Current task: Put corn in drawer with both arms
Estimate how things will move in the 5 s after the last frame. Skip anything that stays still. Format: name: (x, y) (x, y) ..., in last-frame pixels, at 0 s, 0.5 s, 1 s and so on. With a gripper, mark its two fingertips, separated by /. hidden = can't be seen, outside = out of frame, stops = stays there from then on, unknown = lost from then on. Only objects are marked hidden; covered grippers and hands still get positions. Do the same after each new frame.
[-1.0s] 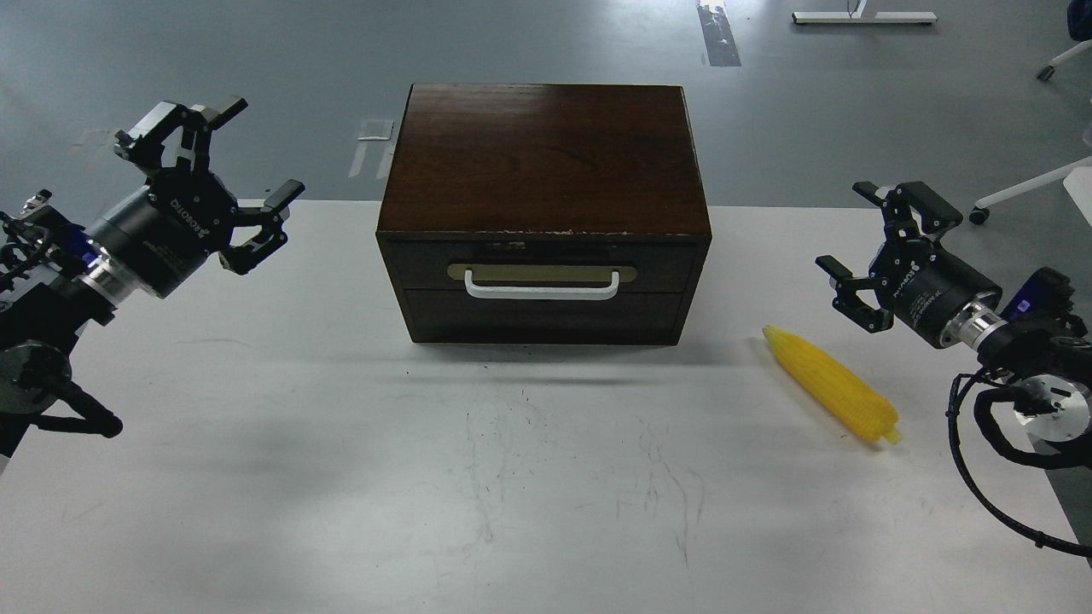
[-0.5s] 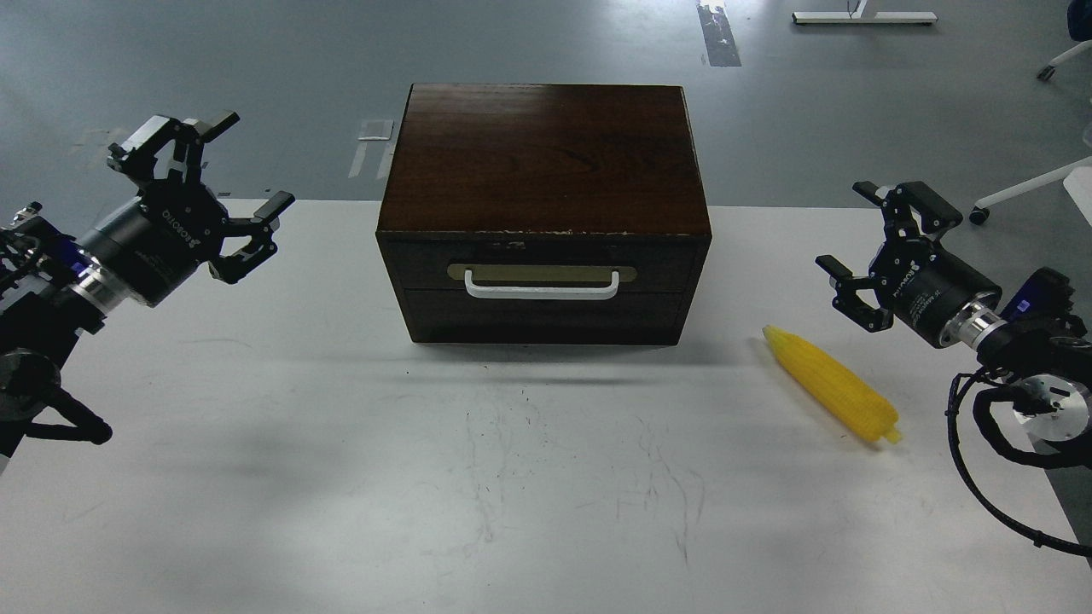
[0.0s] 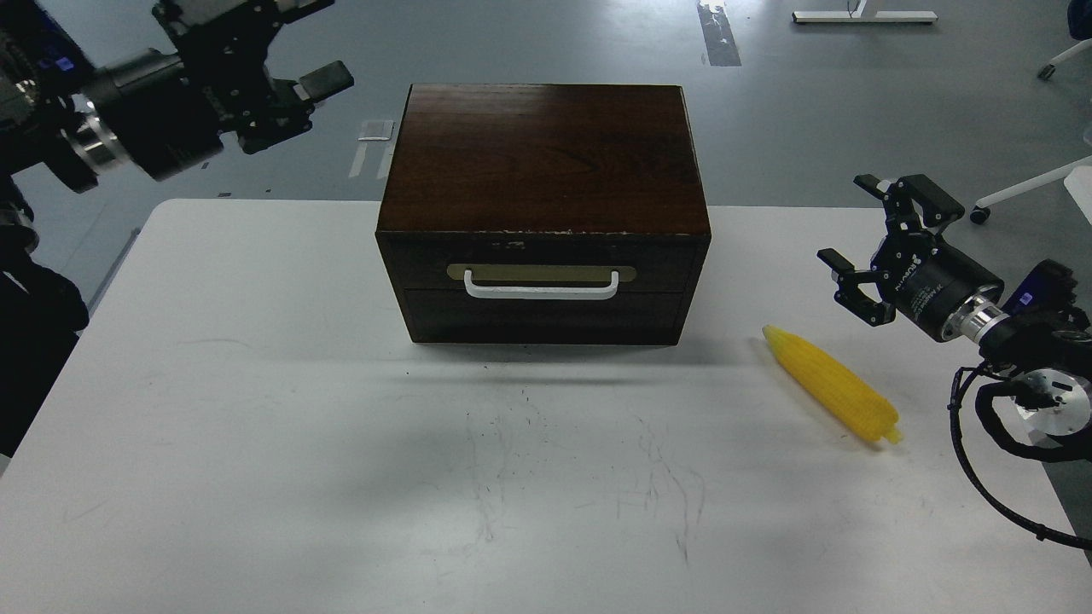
wooden drawer with white handle: (543, 229) (543, 229) (543, 229) (543, 229) (543, 229) (543, 229) (543, 230) (545, 245) (548, 291) stops
robot's left gripper: outside/(342, 57) (652, 234)/(614, 174) (593, 355)/(578, 277) (573, 351)/(557, 278) (567, 348)/(550, 277) (562, 351)/(545, 281) (555, 352)/(538, 282) (562, 381)/(548, 310) (575, 464)/(574, 380) (573, 466)/(573, 383) (564, 439)/(562, 356)
robot's right gripper: (863, 179)/(826, 247) (877, 172)/(840, 241) (880, 168)/(842, 236) (882, 166)/(843, 235) stops

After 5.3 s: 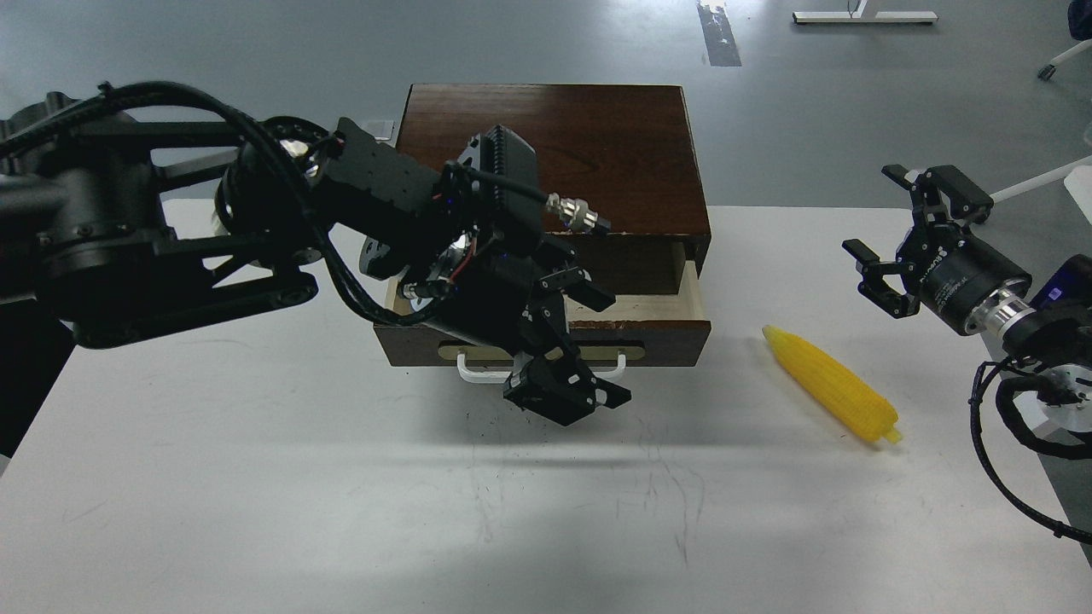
yellow corn cob: (833, 385) (833, 385) (833, 385) (832, 381) (829, 348) (825, 314) (727, 165) (579, 185) (537, 276) (549, 302) (554, 309)
robot's left gripper: (606, 408)/(598, 320) outside/(515, 49) (248, 10)/(303, 98) (235, 32)/(293, 116) (235, 28)/(295, 112) (232, 28)/(293, 113) (226, 20)/(288, 105) (214, 7)/(279, 94) (203, 4)/(269, 91) stops
robot's right gripper: (890, 169)/(851, 238) (885, 175)/(848, 243) (877, 208)/(876, 266) (867, 321)/(917, 321) (830, 376)/(854, 371) (828, 382)/(828, 382) (806, 113)/(806, 113) (566, 194)/(566, 194) (559, 288)/(560, 282) (557, 319)/(562, 273) (557, 322)/(564, 264)

